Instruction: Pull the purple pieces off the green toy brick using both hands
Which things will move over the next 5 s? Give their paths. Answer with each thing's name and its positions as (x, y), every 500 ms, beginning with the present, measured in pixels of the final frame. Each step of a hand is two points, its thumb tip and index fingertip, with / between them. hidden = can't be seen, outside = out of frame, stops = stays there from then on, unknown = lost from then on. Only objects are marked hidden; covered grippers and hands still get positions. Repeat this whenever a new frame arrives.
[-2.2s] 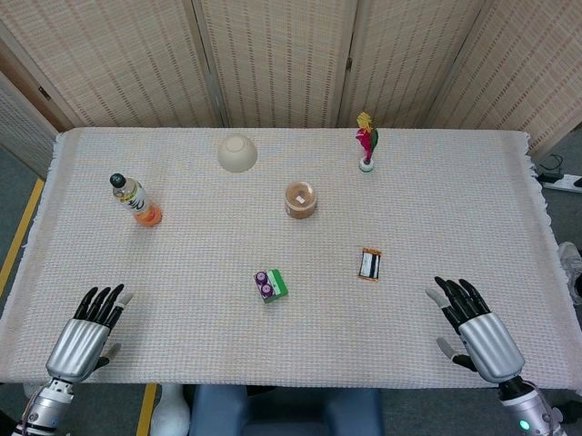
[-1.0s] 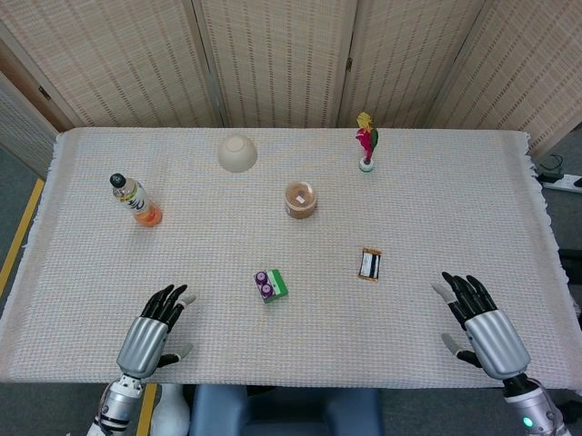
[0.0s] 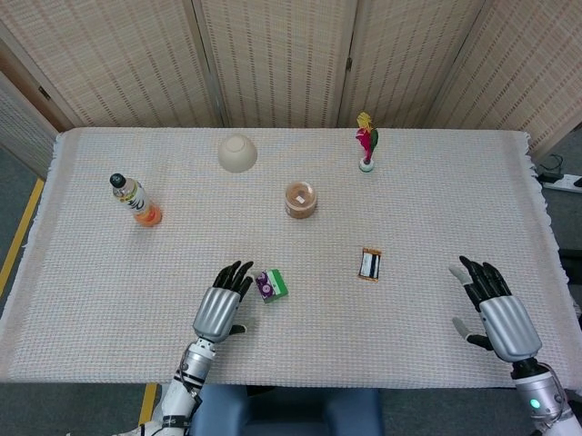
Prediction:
left robot hand: (257, 321)/(260, 272) (259, 310)/(261, 258) (266, 311)/(263, 258) (276, 307)/(269, 253) (280, 300)/(274, 246) (279, 299)/(273, 245) (277, 299)/(271, 245) (279, 299)/(273, 249) (277, 297)/(273, 253) (273, 294)/(270, 255) (278, 296)/(274, 256)
right robot hand: (454, 319)/(449, 267) (457, 315)/(454, 263) (455, 313)/(451, 263) (453, 314)/(449, 263) (454, 315)/(450, 263) (455, 315)/(451, 263) (455, 315)/(451, 263) (455, 315)/(451, 263) (451, 316)/(447, 264) (443, 318)/(436, 265) (415, 310)/(408, 259)

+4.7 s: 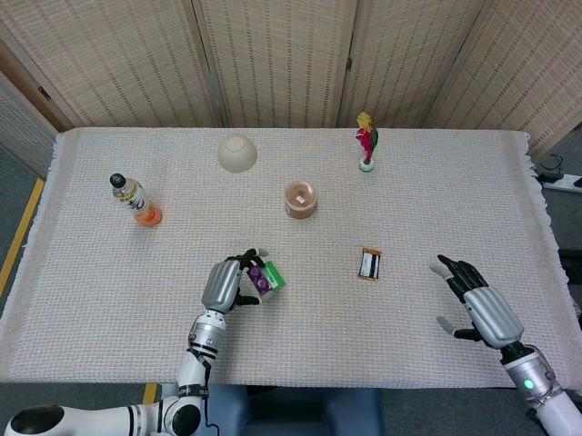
purple toy brick: (259, 280) (268, 285) (274, 282) (275, 282) (274, 282) (272, 281) (272, 277) (270, 272) (245, 276) (231, 282) (236, 283)
green toy brick: (270, 277) (281, 282) (286, 281) (288, 280) (288, 280) (286, 280) (288, 277) (292, 277) (333, 271) (365, 271) (370, 277)
left robot hand: (272, 292)/(268, 253) (282, 298)/(278, 257) (287, 296)/(284, 255) (289, 296)/(284, 255) (288, 295)/(284, 255) (286, 293)/(284, 254) (287, 289)/(285, 250) (286, 285)/(283, 245) (259, 289)/(257, 251) (243, 293)/(241, 258) (246, 295)/(240, 249)
right robot hand: (437, 317)/(430, 265) (400, 306)/(393, 254) (337, 292)/(325, 246) (308, 298)/(297, 253) (290, 300)/(279, 256) (286, 298)/(277, 256) (288, 296)/(281, 258) (293, 294)/(282, 261) (338, 287)/(323, 256) (371, 286)/(355, 256) (378, 292)/(362, 252)

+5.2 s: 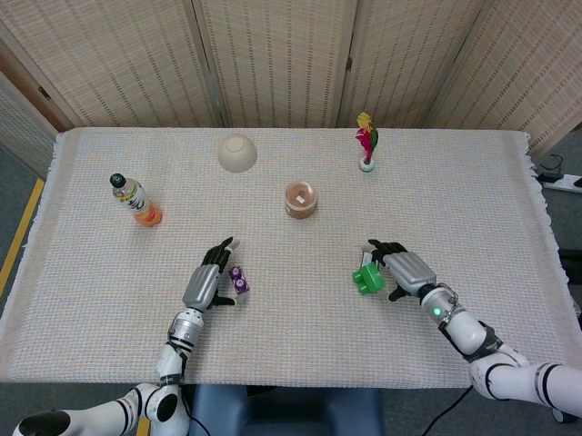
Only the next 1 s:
left robot hand: (248, 295)/(239, 241) (230, 294)/(230, 238) (166, 326)/(172, 271)
right robot hand: (379, 294)/(363, 248) (388, 285)/(371, 237) (441, 311)/(431, 261)

